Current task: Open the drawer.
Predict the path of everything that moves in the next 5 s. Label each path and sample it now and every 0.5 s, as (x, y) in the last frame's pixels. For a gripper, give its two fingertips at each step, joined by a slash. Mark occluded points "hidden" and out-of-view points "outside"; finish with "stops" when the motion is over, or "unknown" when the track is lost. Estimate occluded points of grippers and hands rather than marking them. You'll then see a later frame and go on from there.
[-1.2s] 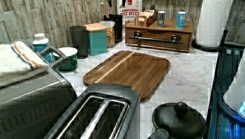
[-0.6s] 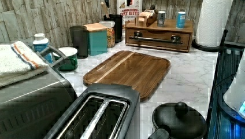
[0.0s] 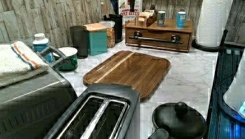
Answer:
black robot gripper: (132, 12)/(115, 11) (140, 24)/(132, 19) (146, 31)/(146, 23) (147, 31)/(150, 22) (145, 30)/(149, 22) (149, 34)/(151, 26) (153, 36)/(155, 28) (151, 38)/(153, 30) (149, 41)/(151, 33) (148, 46)/(150, 38) (148, 48)/(150, 40)

